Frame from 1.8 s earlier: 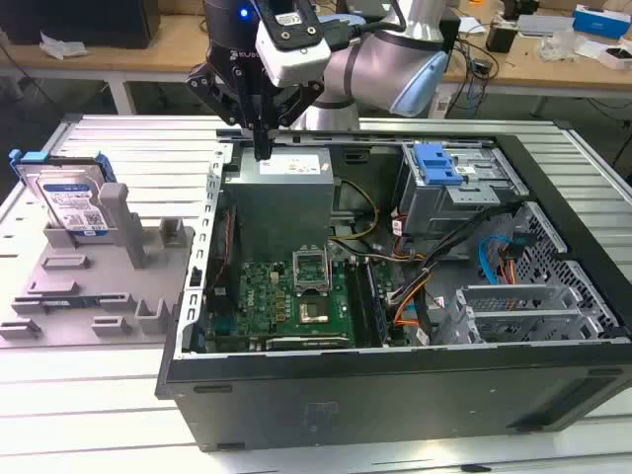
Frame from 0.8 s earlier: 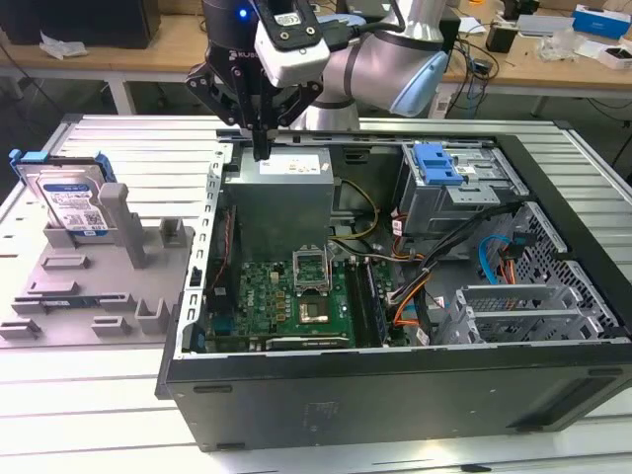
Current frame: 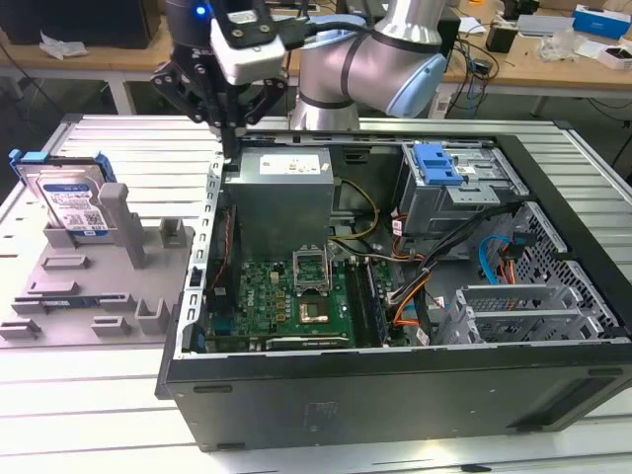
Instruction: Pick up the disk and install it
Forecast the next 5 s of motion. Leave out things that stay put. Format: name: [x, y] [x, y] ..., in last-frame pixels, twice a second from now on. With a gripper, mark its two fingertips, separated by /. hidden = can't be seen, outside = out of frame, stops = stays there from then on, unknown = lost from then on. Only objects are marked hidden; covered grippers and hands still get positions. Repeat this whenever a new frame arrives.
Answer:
gripper: [230, 154]/[229, 154] [205, 151]/[205, 151] [187, 148]/[186, 148] [164, 144]/[164, 144] [146, 141]/[146, 141] [126, 138]/[125, 138] [106, 134]/[105, 134] [87, 131]/[86, 131] [72, 129]/[71, 129] stops

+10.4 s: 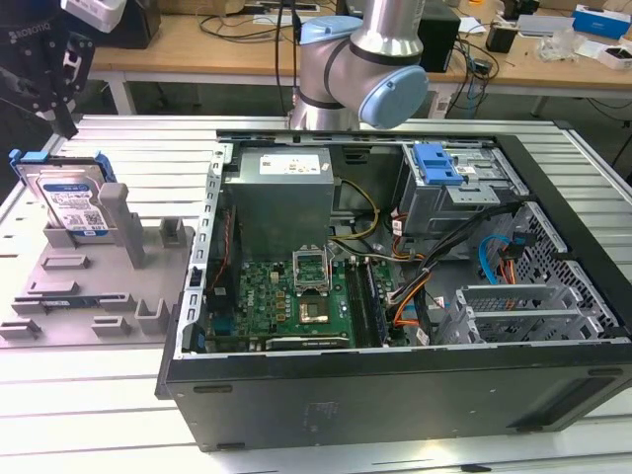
gripper: [62, 134]/[62, 135] [62, 135]/[61, 135] [66, 133]/[57, 139] [70, 127]/[51, 145] [71, 125]/[49, 146] [71, 125]/[50, 146] [70, 125]/[52, 146] [72, 124]/[56, 146] [72, 124]/[58, 145] [69, 121]/[55, 141] [65, 117]/[51, 137]

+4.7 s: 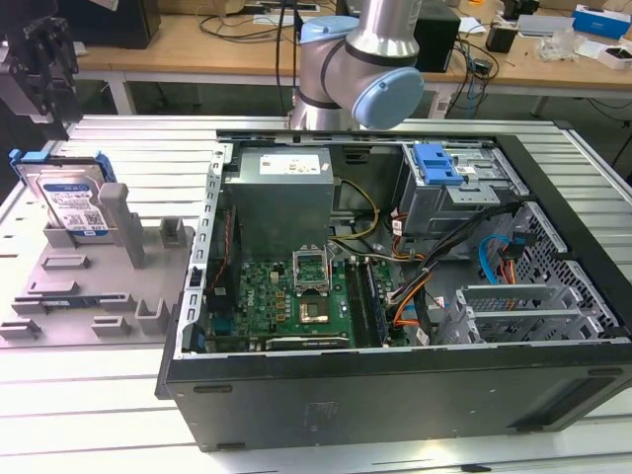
gripper: [68, 119]/[54, 139] [59, 118]/[45, 138] [40, 119]/[26, 139] [36, 119]/[21, 140] [36, 121]/[21, 141] [34, 123]/[19, 143] [33, 125]/[18, 146] [34, 128]/[19, 149] [34, 130]/[19, 150] stops

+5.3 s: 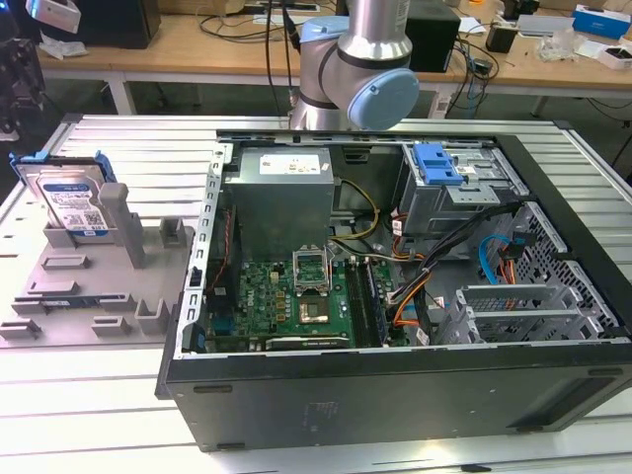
gripper: [35, 135]/[20, 155] [36, 137]/[21, 158] [37, 139]/[23, 160] [39, 144]/[25, 164] [40, 147]/[26, 168] [41, 151]/[27, 171] [41, 153]/[27, 174] [42, 155]/[28, 176] [42, 157]/[28, 178] stops

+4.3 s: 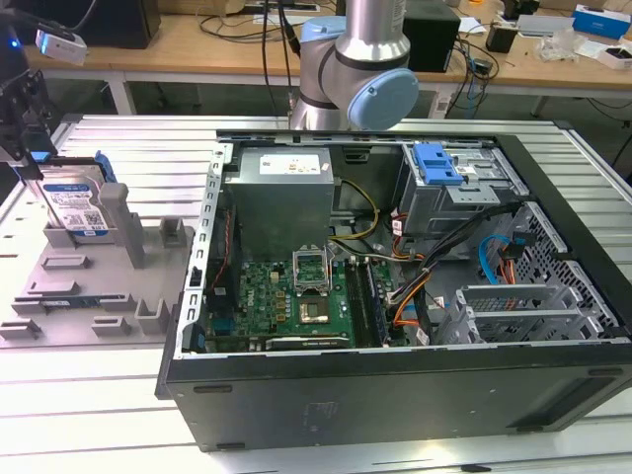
gripper: [42, 158]/[28, 179] [43, 160]/[29, 180] [44, 161]/[30, 182] [44, 163]/[31, 184] [45, 165]/[32, 186] [45, 166]/[32, 187] stops

